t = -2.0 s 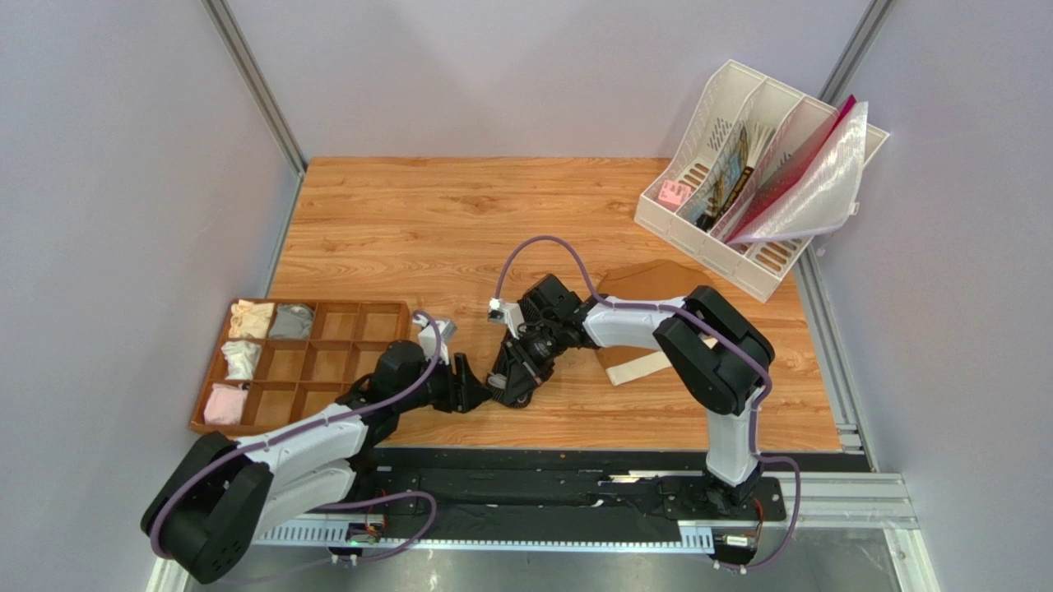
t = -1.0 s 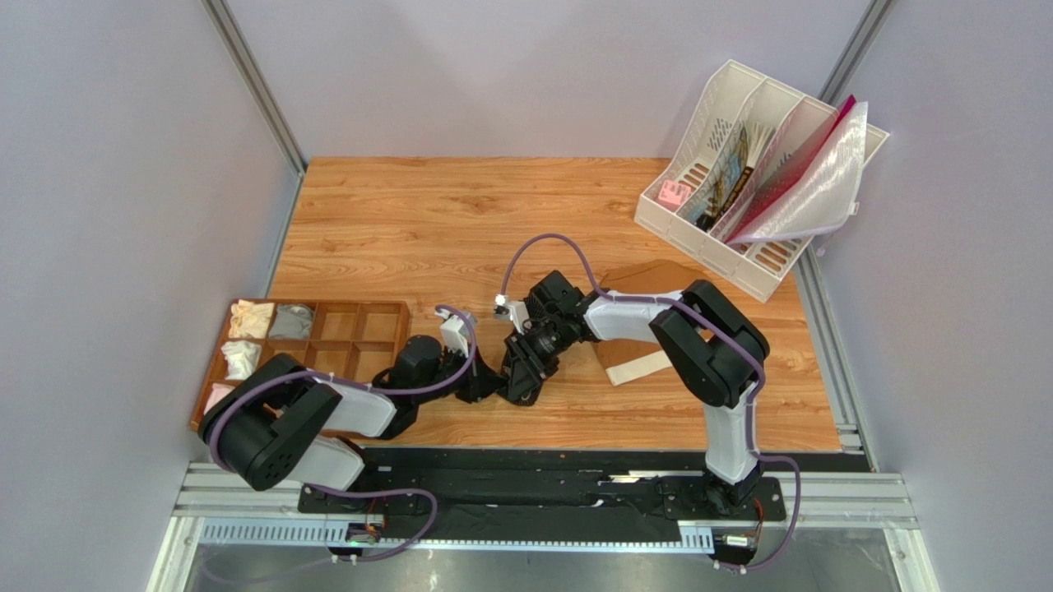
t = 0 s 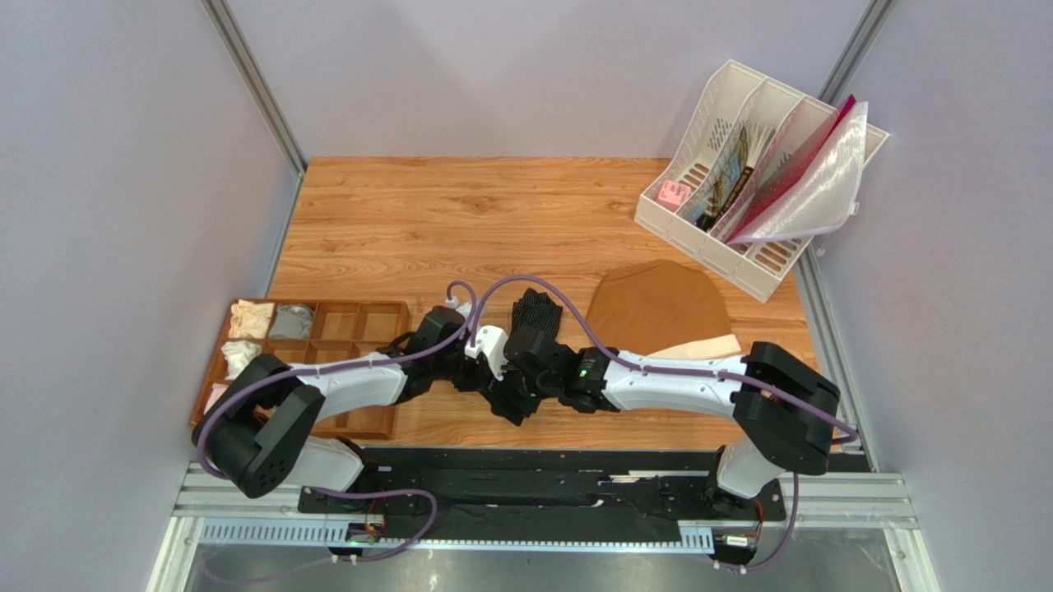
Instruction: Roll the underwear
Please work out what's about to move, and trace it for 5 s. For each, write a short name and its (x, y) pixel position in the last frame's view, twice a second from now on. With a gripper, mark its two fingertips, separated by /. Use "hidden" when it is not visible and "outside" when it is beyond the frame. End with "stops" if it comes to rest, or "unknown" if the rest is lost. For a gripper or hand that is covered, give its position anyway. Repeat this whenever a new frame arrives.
black striped underwear: (528, 345) (528, 345) (528, 345) (528, 345) (528, 345) (528, 345) (528, 348) (528, 350) (525, 363) (523, 372) (523, 372)
robot's left gripper: (506, 385)/(506, 385) (505, 386)/(505, 386) (502, 388)/(502, 388) (492, 389)/(506, 387) (496, 384)/(509, 383) (487, 376)/(501, 375) (493, 380)/(504, 380) (502, 384)/(502, 384) (495, 398)/(495, 398) (490, 417)/(490, 417) (491, 420)/(491, 420)
robot's right gripper: (495, 411)/(506, 390) (508, 399)/(519, 380) (512, 395)/(517, 387) (509, 396)/(512, 389) (510, 394)/(513, 388) (508, 396)/(511, 390) (506, 396)/(510, 390) (506, 398)/(512, 387) (510, 409)/(527, 378) (498, 460)/(508, 433) (500, 453)/(509, 429)

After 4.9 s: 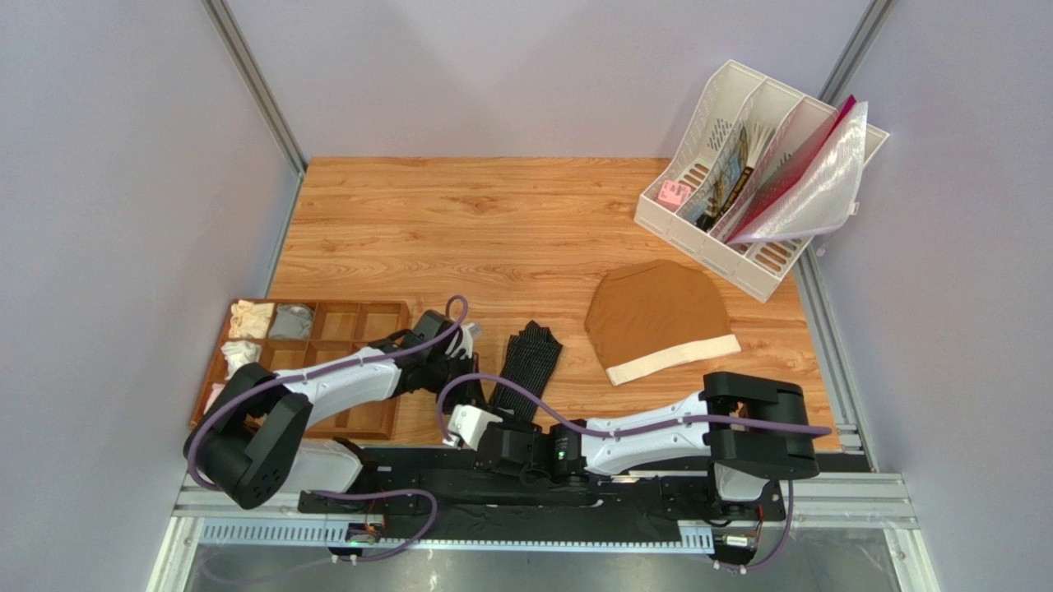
black striped underwear: (523, 372) (522, 373) (522, 376) (518, 382) (523, 376) (534, 367) (536, 365) (537, 363) (540, 361) stops
robot's left gripper: (490, 419)/(490, 419) (491, 422)/(491, 422) (470, 422)/(492, 419) (455, 401)/(477, 399) (470, 390)/(490, 392) (488, 392)/(507, 396) (498, 380)/(516, 383) (512, 377)/(512, 377) (518, 381)/(518, 381) stops
robot's right gripper: (500, 453)/(509, 429) (503, 438)/(505, 432) (501, 435)/(501, 434) (503, 430)/(503, 429) (511, 413)/(511, 413) (518, 400)/(518, 400) (517, 398)/(517, 398) (518, 395)/(526, 389) (511, 404)/(527, 382) (522, 413)/(538, 385) (525, 413)/(536, 393)

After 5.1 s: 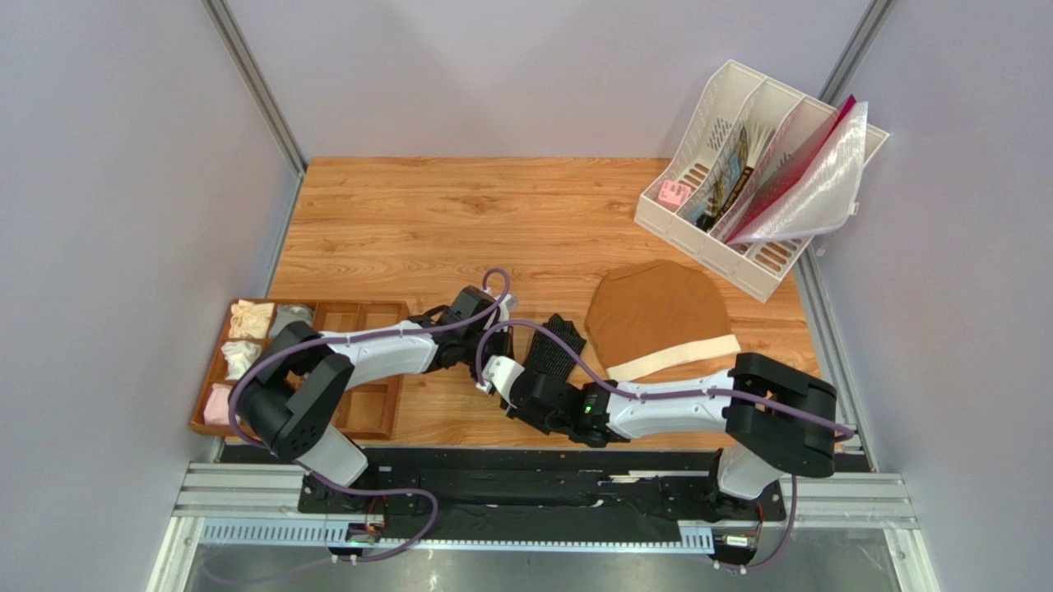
robot's left gripper: (521, 386)/(521, 386) (475, 365)/(504, 364) (472, 384)/(498, 385) (491, 377)/(514, 382) (506, 379)/(522, 384) (528, 380)/(528, 380) (529, 379)/(529, 379) (530, 384)/(530, 384) (527, 385)/(527, 385) (525, 383)/(525, 383) (518, 381)/(525, 382)
robot's right gripper: (529, 408)/(533, 400) (521, 412)/(521, 411) (525, 404)/(525, 404) (532, 397)/(533, 396) (533, 395)/(533, 395) (531, 393)/(544, 387) (546, 385)/(563, 369) (533, 422)/(544, 401) (536, 413)/(549, 393) (541, 396)/(548, 385) (542, 391)/(542, 390)

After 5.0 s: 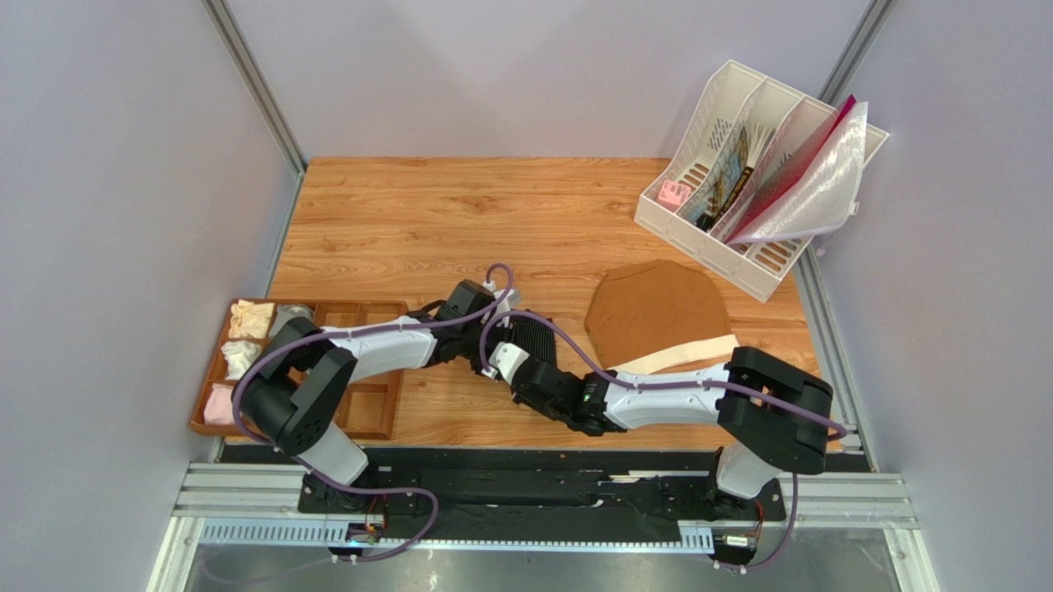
black striped underwear: (531, 355) (528, 357) (527, 357) (531, 359) (529, 364) (520, 380) (515, 385) (515, 387) (518, 388) stops
robot's left gripper: (519, 380)/(524, 381) (505, 386)/(516, 387) (495, 383)/(510, 385) (511, 382)/(513, 382) (509, 392)/(509, 392) (498, 416)/(498, 416) (497, 421)/(497, 421) (496, 424)/(496, 424) (479, 427)/(495, 429) (477, 415)/(494, 417) (484, 408)/(502, 410)
robot's right gripper: (542, 390)/(543, 389) (535, 400)/(535, 400) (530, 402)/(530, 402) (529, 402)/(529, 402) (524, 427)/(537, 403) (519, 447)/(530, 417) (511, 451)/(520, 421) (510, 440)/(510, 438) stops

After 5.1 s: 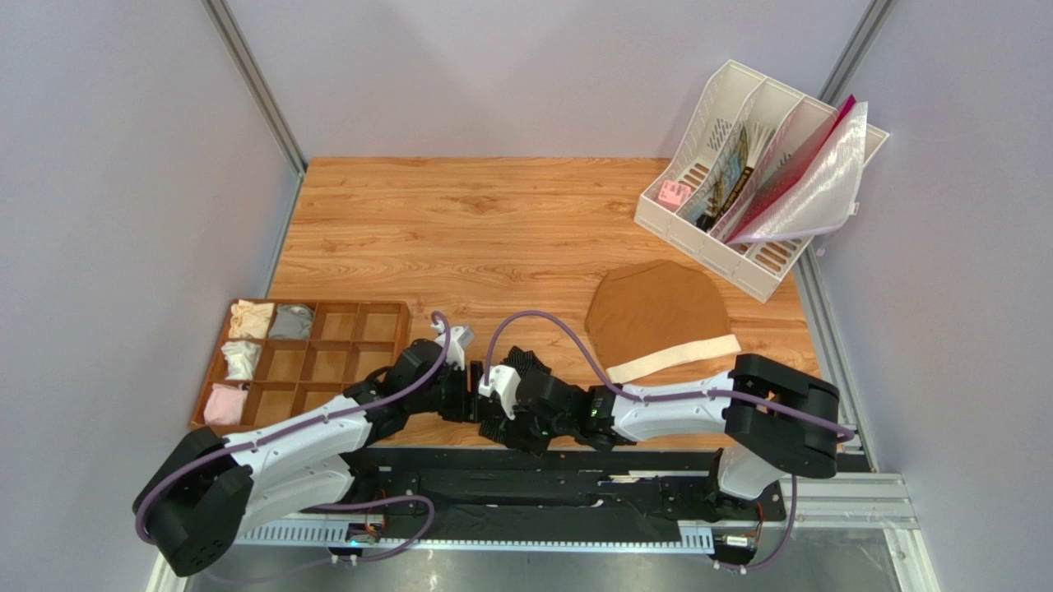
black striped underwear: (520, 395) (522, 393) (522, 388) (522, 388) (521, 388) (518, 391) (519, 392) (524, 395) (528, 388) (528, 378) (528, 371)
robot's left gripper: (485, 408)/(502, 410) (502, 405)/(502, 405) (504, 404)/(504, 404) (505, 407)/(505, 407) (504, 410)/(504, 410) (502, 417)/(502, 417) (493, 419)/(506, 421) (473, 406)/(496, 408) (477, 390)/(496, 395) (491, 387)/(508, 396) (500, 387)/(513, 394)
robot's right gripper: (508, 442)/(508, 442) (508, 448)/(518, 431) (513, 432)/(524, 411) (505, 443)/(514, 419) (500, 452)/(511, 427) (500, 452)/(511, 432) (507, 438)/(507, 438) (516, 433)/(516, 433) (520, 419)/(520, 419) (519, 402)/(519, 402) (518, 396)/(519, 396)

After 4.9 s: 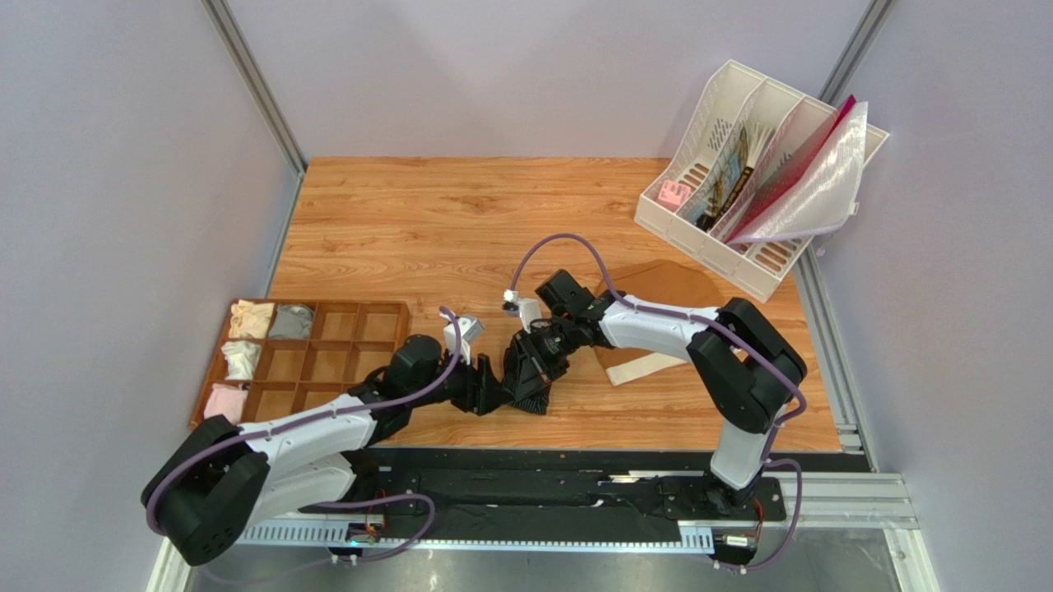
black striped underwear: (528, 372) (530, 370) (533, 368) (531, 370) (527, 373) (526, 373) (523, 375) (523, 389) (520, 398) (518, 395) (517, 381)
robot's left gripper: (498, 388)/(513, 396) (518, 393)/(518, 393) (521, 398)/(521, 398) (515, 400)/(515, 400) (514, 400)/(514, 400) (514, 397)/(514, 397) (499, 394)/(510, 391) (489, 388)/(505, 384) (499, 383)/(507, 382) (505, 386)/(509, 386) (498, 377)/(514, 380)
robot's right gripper: (519, 396)/(519, 396) (520, 396)/(525, 394) (525, 374)/(541, 361) (527, 406)/(541, 380) (521, 420)/(532, 389) (525, 412)/(534, 387) (528, 401)/(528, 401) (530, 418)/(530, 418) (518, 430)/(518, 429) (516, 417)/(516, 416) (517, 397)/(517, 396)

